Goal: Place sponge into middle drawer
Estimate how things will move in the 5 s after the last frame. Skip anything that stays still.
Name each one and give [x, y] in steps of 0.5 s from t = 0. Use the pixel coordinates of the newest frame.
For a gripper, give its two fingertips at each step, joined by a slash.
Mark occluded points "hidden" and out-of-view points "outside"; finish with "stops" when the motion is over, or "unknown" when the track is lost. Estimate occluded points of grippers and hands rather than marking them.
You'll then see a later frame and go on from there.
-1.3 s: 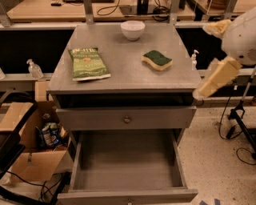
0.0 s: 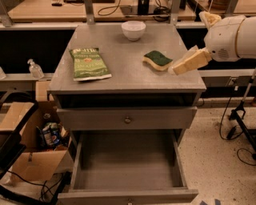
green and yellow sponge: [157, 60] [157, 60] [157, 60] [157, 60] [157, 60] [157, 60] [158, 58] [160, 57] [159, 55] [158, 53] [156, 50]
robot gripper: [170, 71]/[200, 14] [169, 64]/[204, 37] [171, 61]/[200, 50] [165, 61]/[193, 49] [159, 62]/[186, 49] [153, 63]/[177, 49] [154, 64]/[165, 54] [155, 62]/[166, 54] [155, 60]/[166, 53] [154, 59]/[165, 50] [154, 57]/[166, 47]

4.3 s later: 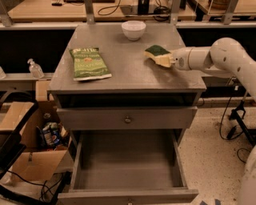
green and yellow sponge: [159, 54] [157, 51] [159, 56] [162, 75] [161, 112] [157, 122] [156, 122] [142, 137] [132, 150] [127, 153] [123, 157]
robot gripper: [154, 59]/[165, 52] [154, 57]/[166, 48] [157, 65]/[169, 52] [161, 86]/[171, 69] [161, 124]/[170, 106] [157, 134]/[166, 115] [155, 134]/[164, 116] [141, 147]/[149, 130] [132, 159]/[137, 143] [127, 161]/[133, 147] [123, 164]/[129, 150]

